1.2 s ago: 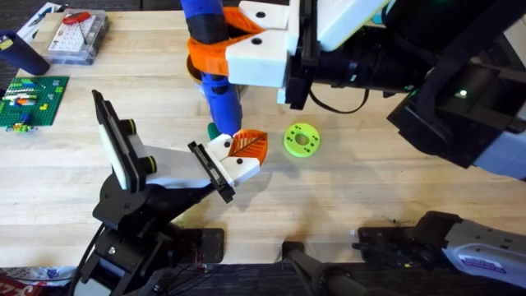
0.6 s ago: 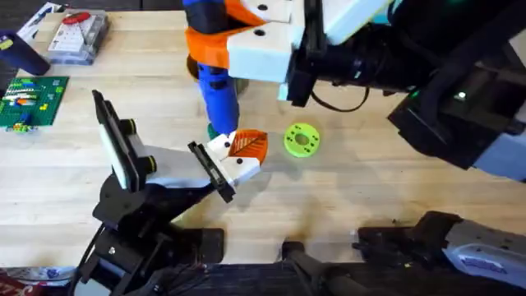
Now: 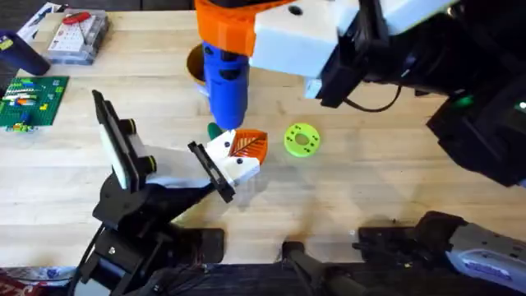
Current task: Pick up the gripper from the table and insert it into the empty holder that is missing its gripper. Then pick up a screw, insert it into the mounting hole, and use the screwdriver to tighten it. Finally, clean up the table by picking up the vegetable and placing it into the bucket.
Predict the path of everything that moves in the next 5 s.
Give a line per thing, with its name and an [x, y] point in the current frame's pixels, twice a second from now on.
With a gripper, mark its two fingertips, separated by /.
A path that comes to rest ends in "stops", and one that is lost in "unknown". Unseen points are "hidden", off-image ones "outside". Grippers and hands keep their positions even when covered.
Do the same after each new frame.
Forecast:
blue electric screwdriver: [225, 35] [221, 41] [216, 47] [213, 51] [212, 53] [210, 54] [209, 54] [208, 56] [208, 56] [209, 54] [211, 51]
right gripper: [198, 10]/[207, 0] [195, 22]/[203, 5] [191, 35]/[200, 10] [189, 41]/[197, 13] [187, 44]/[195, 16] [186, 45]/[194, 18] [184, 44]/[192, 18] [184, 46]/[192, 20] [184, 46]/[192, 21] [184, 44]/[192, 18] [186, 39]/[194, 12]

